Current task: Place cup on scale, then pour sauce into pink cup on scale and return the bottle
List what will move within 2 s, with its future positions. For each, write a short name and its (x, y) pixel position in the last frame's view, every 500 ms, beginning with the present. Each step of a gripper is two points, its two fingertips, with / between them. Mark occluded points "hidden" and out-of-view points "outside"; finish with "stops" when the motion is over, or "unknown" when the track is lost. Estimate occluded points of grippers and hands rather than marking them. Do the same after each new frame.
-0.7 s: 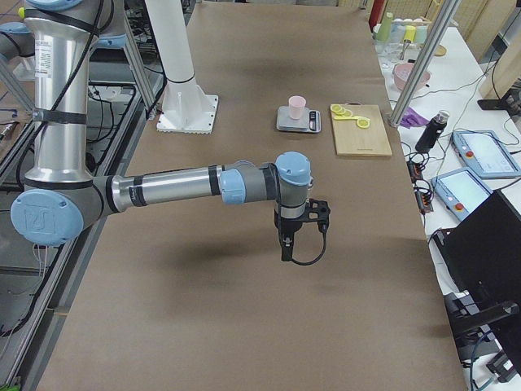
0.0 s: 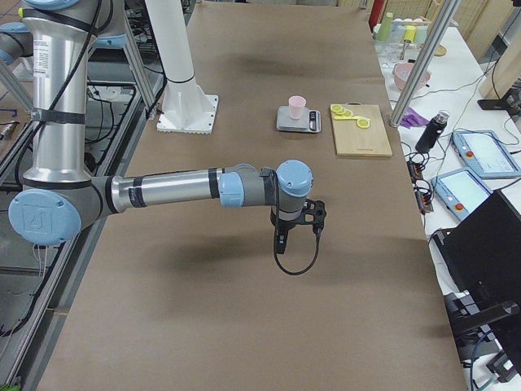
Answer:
robot's right gripper: (281, 223)/(278, 249) (280, 224)/(278, 250) (273, 237)/(270, 265) (271, 242)/(266, 270) (271, 243)/(266, 271)

